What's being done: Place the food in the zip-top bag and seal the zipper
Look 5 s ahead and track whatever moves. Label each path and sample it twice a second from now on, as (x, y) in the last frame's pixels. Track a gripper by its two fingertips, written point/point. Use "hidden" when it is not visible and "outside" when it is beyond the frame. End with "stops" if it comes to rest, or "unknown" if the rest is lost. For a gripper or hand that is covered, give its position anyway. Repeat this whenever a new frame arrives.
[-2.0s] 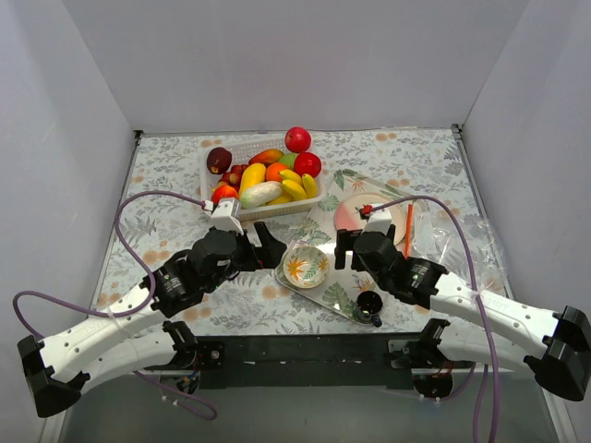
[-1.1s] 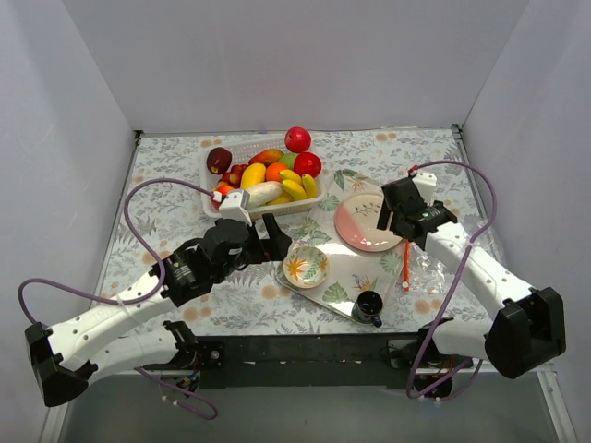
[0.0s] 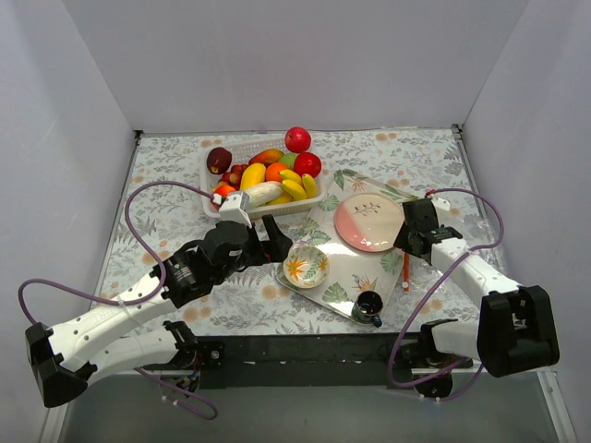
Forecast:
clear zip-top bag with orange zipper: (454, 251) (458, 252) (460, 253) (460, 253) (461, 252) (463, 249) (449, 237) (386, 203) (317, 220) (300, 218) (293, 216)
robot's left gripper: (263, 243)/(293, 241) (264, 244)/(293, 241) (263, 244)/(293, 242) (263, 248)/(292, 246) (262, 248)/(291, 246) (263, 250)/(292, 248) (265, 251)/(294, 248) (271, 244)/(294, 245) (281, 231)/(299, 231) (262, 225)/(274, 222) (265, 226)/(274, 223)
robot's right gripper: (403, 243)/(419, 250) (408, 244)/(417, 248) (412, 246)/(414, 247) (408, 240)/(434, 252) (411, 240)/(427, 250) (421, 239)/(423, 241) (433, 217)/(433, 217) (364, 189)/(364, 189) (288, 207)/(288, 207) (274, 199)/(274, 199) (266, 201)/(266, 201)

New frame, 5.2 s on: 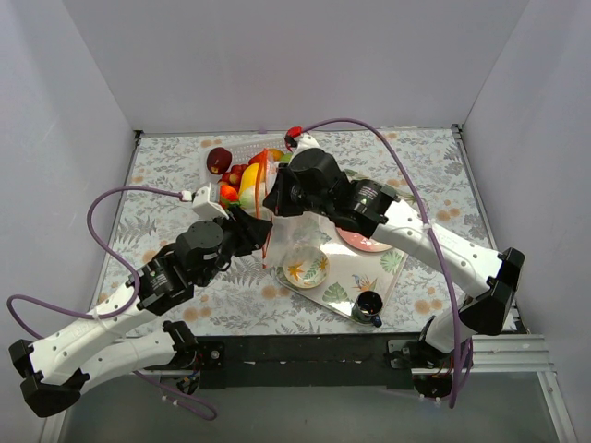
clear zip-top bag with orange zipper: (291, 215) (287, 221) (275, 227) (303, 204) (339, 191) (366, 190) (360, 195) (362, 202) (363, 204) (361, 204) (353, 204)
white radish with green leaves: (260, 194) (260, 194) (260, 194) (260, 194) (260, 194) hidden (260, 194) (260, 194) (261, 193) (263, 191) (263, 177)
robot's left gripper: (264, 225)/(272, 222) (252, 222)/(260, 219) (233, 218)/(233, 218) (271, 207)/(276, 206) (294, 201)/(317, 200) (250, 193)/(274, 182) (236, 213)/(249, 195) (230, 222)/(241, 204) (236, 210)/(242, 198) (243, 196)/(243, 196) (249, 165)/(249, 165)
robot's right gripper: (265, 202)/(265, 202) (260, 208)/(260, 208) (294, 205)/(294, 205) (319, 189)/(319, 189) (350, 167)/(350, 167) (361, 163)/(361, 163) (352, 178)/(352, 178) (358, 185)/(358, 185) (358, 188)/(358, 188) (358, 189)/(358, 189) (349, 187)/(349, 187)

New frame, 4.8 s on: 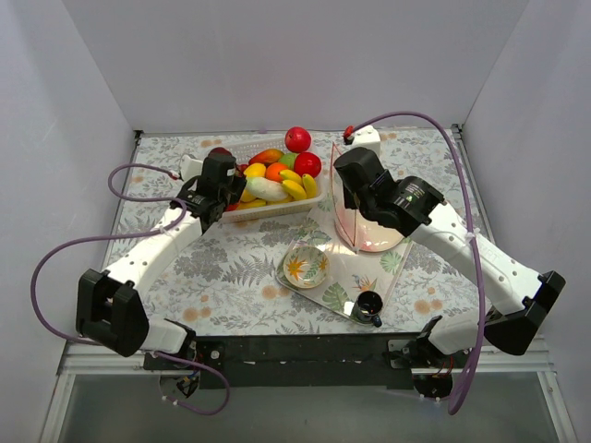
clear zip-top bag with orange zipper: (359, 204) (347, 204) (339, 202) (333, 202) (338, 200) (364, 188) (372, 176) (364, 186) (361, 192) stops
white radish with green leaves: (264, 188) (265, 168) (283, 168) (308, 181) (324, 199) (355, 195) (372, 188) (364, 197) (362, 204) stops
robot's left gripper: (245, 179)/(245, 179) (254, 146)/(254, 146) (283, 150)/(283, 150) (305, 161)/(305, 161) (321, 180)/(330, 176) (310, 150)/(337, 137) (221, 145)/(244, 127) (211, 194)/(239, 179) (213, 198)/(241, 184) (215, 204)/(240, 193) (216, 196)/(237, 186)
robot's right gripper: (354, 188)/(354, 188) (342, 191)/(342, 191) (333, 189)/(333, 189) (327, 190)/(327, 190) (334, 188)/(334, 188) (367, 172)/(367, 172) (380, 153)/(380, 153) (377, 173)/(377, 173) (373, 179)/(373, 179) stops

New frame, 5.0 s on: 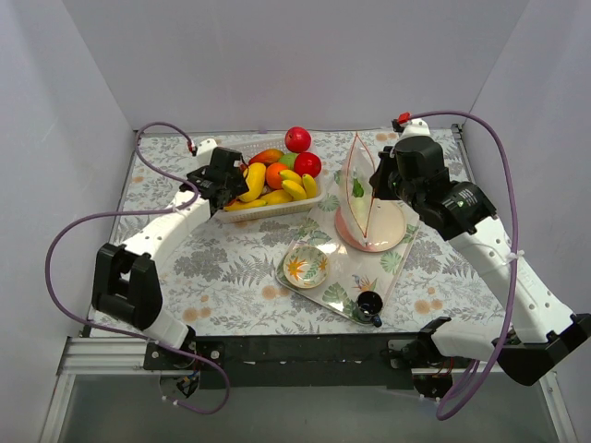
clear zip-top bag with orange zipper: (361, 193) (352, 197) (345, 200) (350, 192) (356, 184) (372, 161) (368, 177) (363, 182) (360, 182) (358, 180) (354, 184)
white radish with green leaves: (361, 205) (354, 215) (349, 222) (351, 212) (354, 201) (372, 172) (368, 193) (362, 195) (357, 194) (357, 191) (354, 196)
red-orange tomato: (227, 194) (285, 188) (336, 185) (344, 194) (352, 204) (370, 189) (368, 210) (365, 212) (361, 211) (361, 209) (357, 213)
dark red apple: hidden hidden (219, 161) (219, 161) (219, 161) hidden (219, 161) (221, 160) (222, 160) (224, 157) (243, 141)
robot's left gripper: (216, 196)/(237, 186) (279, 168)/(303, 161) (324, 186)/(345, 176) (329, 200)/(354, 192) (329, 183)/(360, 174) (270, 154)/(300, 138) (207, 147)/(236, 135) (207, 159)/(236, 154) (209, 158)/(236, 154) (211, 158)/(234, 154) (206, 138)/(231, 133)
robot's right gripper: (372, 179)/(372, 179) (361, 182)/(361, 182) (353, 184)/(353, 184) (358, 182)/(358, 182) (362, 180)/(362, 180) (390, 144)/(390, 144) (384, 162)/(384, 162) (379, 163)/(379, 163) (377, 162)/(377, 162) (375, 162)/(375, 162) (369, 164)/(369, 164)

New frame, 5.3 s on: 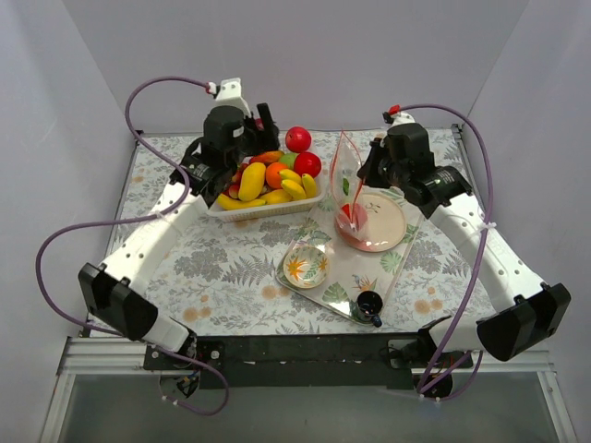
clear zip-top bag with orange zipper: (349, 187) (348, 190) (348, 191) (348, 190) (361, 175) (378, 169) (366, 170) (367, 178) (364, 182) (357, 190) (352, 193)
white radish with green leaves: (350, 200) (351, 209) (351, 212) (353, 212) (366, 194) (384, 186) (366, 186) (369, 195) (367, 200) (359, 205) (356, 211)
red-orange tomato: (352, 217) (350, 218) (348, 218) (348, 218) (364, 205) (384, 201) (369, 201) (370, 212) (368, 217) (364, 221) (357, 224)
dark red apple: (258, 130) (320, 178) (337, 189) (344, 192) (359, 177) (377, 168) (360, 167) (364, 178) (363, 183) (354, 189) (348, 195)
yellow mango: (252, 183) hidden hidden (252, 183) (252, 183) (252, 183) (252, 183) (252, 183) (250, 174) (261, 150) (304, 167)
robot's left gripper: (249, 133)/(276, 129) (321, 177)/(345, 173) (328, 186)/(351, 178) (328, 184)/(357, 173) (323, 172)/(352, 160) (239, 151)/(270, 136) (232, 180)/(260, 176) (235, 182)/(263, 180) (238, 179)/(256, 177) (243, 140)/(263, 136) (328, 155)/(348, 153)
robot's right gripper: (359, 173)/(359, 173) (351, 174)/(351, 174) (355, 174)/(355, 174) (358, 171)/(358, 171) (370, 161)/(370, 161) (384, 150)/(384, 150) (384, 154)/(384, 154) (382, 156)/(382, 156) (380, 156)/(380, 156) (365, 165)/(365, 165) (353, 167)/(353, 167)

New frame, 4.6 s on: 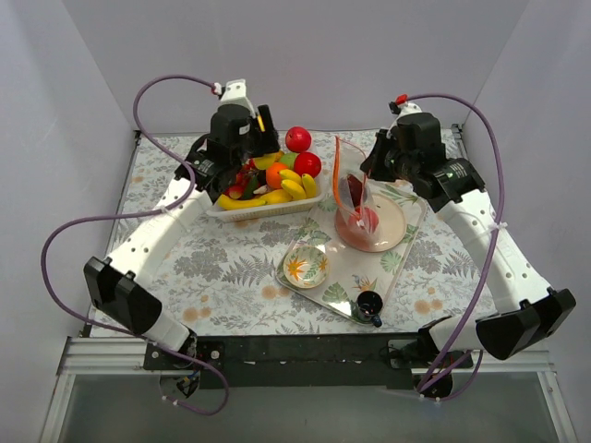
clear zip-top bag with orange zipper: (356, 191) (352, 193) (350, 194) (354, 189) (369, 179) (368, 184) (361, 192) (360, 193) stops
red-orange tomato: (363, 221) (357, 224) (352, 225) (356, 219) (374, 210) (377, 213) (369, 221) (369, 224) stops
dark red apple: (353, 190) (348, 195) (344, 198) hidden (375, 169) (366, 179) (358, 189) (357, 190) stops
yellow mango: (264, 146) (310, 170) (341, 189) (349, 192) (365, 187) (367, 192) (359, 202) (359, 204) stops
single yellow banana: (236, 201) (236, 201) (236, 201) (236, 201) (236, 201) (236, 201) (236, 201) (236, 201) (236, 201) (236, 198) (235, 185)
robot's left gripper: (258, 136)/(279, 133) (333, 161)/(354, 158) (334, 169)/(355, 163) (329, 172)/(359, 162) (283, 155)/(313, 143) (223, 159)/(244, 148) (211, 184)/(226, 174) (210, 190)/(222, 181) (213, 194)/(220, 187) (211, 186)/(214, 184) (206, 164)/(209, 162)
robot's right gripper: (362, 166)/(362, 166) (352, 167)/(352, 167) (355, 169)/(355, 169) (360, 167)/(360, 167) (383, 150)/(383, 150) (381, 161)/(381, 161) (376, 167)/(376, 167) stops

